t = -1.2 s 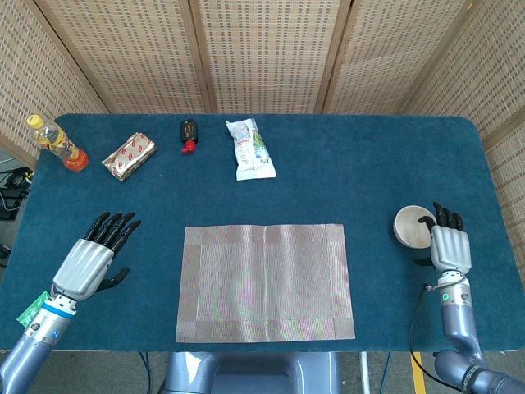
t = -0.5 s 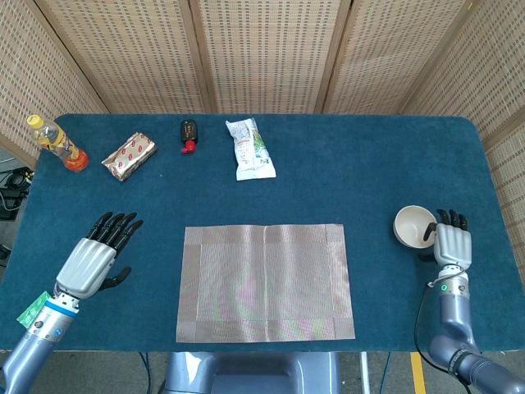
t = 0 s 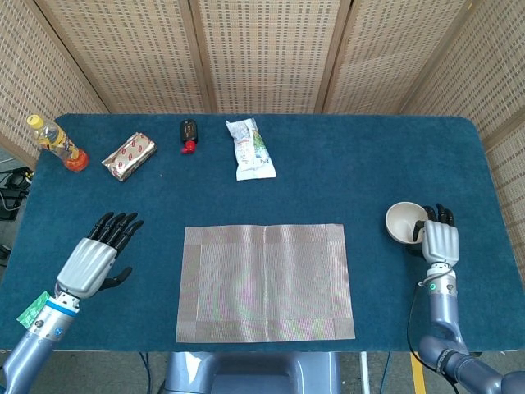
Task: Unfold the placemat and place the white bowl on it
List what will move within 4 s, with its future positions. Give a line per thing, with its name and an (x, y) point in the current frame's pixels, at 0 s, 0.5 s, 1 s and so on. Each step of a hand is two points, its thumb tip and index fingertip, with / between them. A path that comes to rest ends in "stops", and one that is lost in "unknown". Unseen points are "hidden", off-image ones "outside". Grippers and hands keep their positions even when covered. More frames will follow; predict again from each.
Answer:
white bowl: (407, 222) (398, 222) (369, 231) (316, 247) (294, 258) (291, 266) (290, 272) (292, 275) (294, 275)
left robot hand: (131, 268)/(143, 222) (132, 269)/(144, 222) (132, 271)/(144, 224) (128, 268)/(139, 221) (125, 265)/(135, 217) (122, 263)/(131, 215) stops
right robot hand: (408, 248)/(414, 240) (399, 248)/(406, 241) (371, 255)/(378, 250) (320, 271)/(327, 265) (298, 282)/(306, 276) (295, 290)/(302, 284) (297, 297)/(301, 279) (313, 301)/(313, 260) (331, 300)/(331, 253)

